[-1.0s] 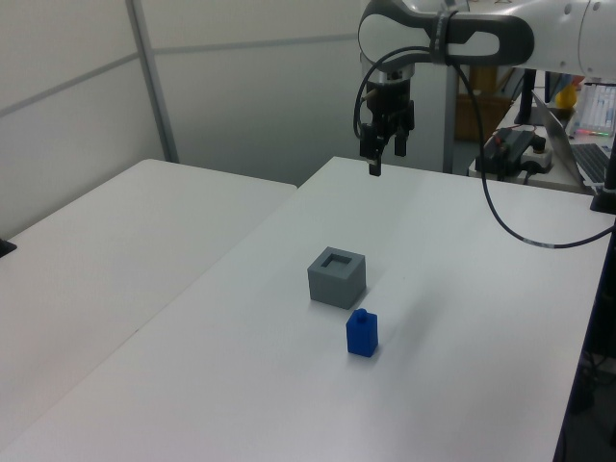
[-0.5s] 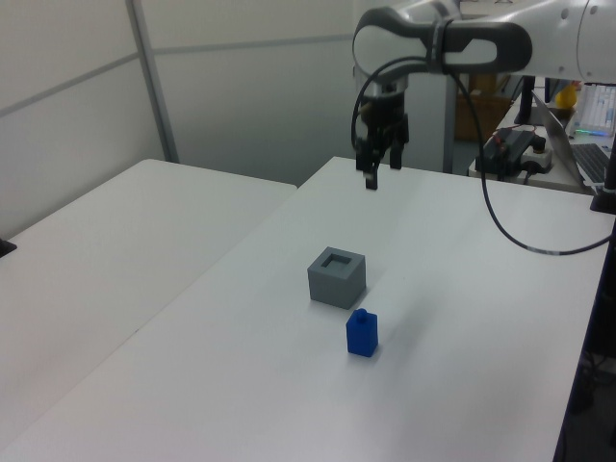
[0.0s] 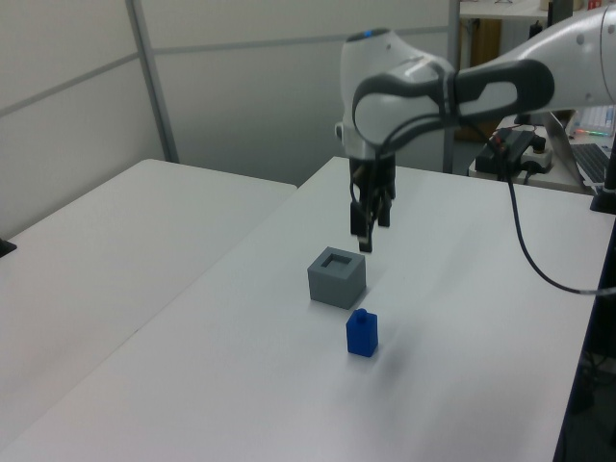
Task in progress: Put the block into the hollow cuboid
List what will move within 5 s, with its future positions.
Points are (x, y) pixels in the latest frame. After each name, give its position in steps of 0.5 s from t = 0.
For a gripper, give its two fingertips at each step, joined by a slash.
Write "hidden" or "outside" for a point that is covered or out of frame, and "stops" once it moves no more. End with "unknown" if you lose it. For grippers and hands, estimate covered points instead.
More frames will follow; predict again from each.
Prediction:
blue block: (362, 333) (362, 333) (360, 327) (355, 308) (344, 257) (333, 227) (334, 242) (342, 247) stops
gripper: (383, 228)/(367, 251) (386, 282)/(375, 311) (375, 305)/(365, 335) (371, 318)/(367, 335) (357, 249)/(347, 263) (347, 224)/(335, 235) (347, 237)/(335, 248) (355, 241)/(343, 252) (358, 242)/(347, 254) (351, 236)/(339, 247) (352, 241)/(341, 252)

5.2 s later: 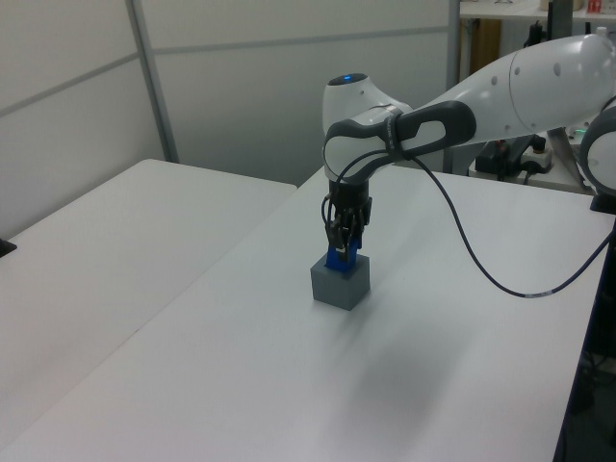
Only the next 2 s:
gripper: (356, 248)/(344, 259) (357, 241)/(339, 258) (357, 199)/(335, 219) (367, 188)/(345, 208) (366, 188)/(344, 208)

